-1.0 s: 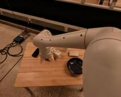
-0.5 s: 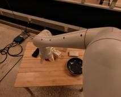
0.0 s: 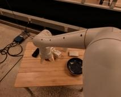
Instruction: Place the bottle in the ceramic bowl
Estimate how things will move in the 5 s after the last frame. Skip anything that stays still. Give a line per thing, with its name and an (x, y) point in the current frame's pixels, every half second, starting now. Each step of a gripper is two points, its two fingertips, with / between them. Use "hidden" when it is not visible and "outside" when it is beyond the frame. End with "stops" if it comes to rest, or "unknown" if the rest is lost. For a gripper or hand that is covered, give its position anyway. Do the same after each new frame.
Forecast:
robot's right gripper: (42, 64)/(54, 62) (42, 64)/(54, 62) (42, 64)/(54, 62) (42, 64)/(54, 62) (45, 64)/(56, 62) (51, 63)/(60, 60) (52, 60)/(60, 56) (53, 58)/(60, 53) (53, 56)/(60, 52) (53, 56)/(59, 52) (55, 54)/(57, 52)

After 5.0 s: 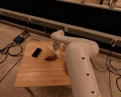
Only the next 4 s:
clear plastic bottle: (55, 52) (59, 54) (62, 57) (66, 59) (70, 60) (75, 61) (75, 63) (76, 65) (76, 66)
robot's right gripper: (55, 54)/(57, 52) (56, 52)/(56, 52) (59, 57)/(60, 56) (67, 60)/(68, 60) (72, 62)/(72, 62) (75, 63)/(76, 62) (72, 64)/(80, 63) (71, 64)/(82, 63) (71, 64)/(83, 63)

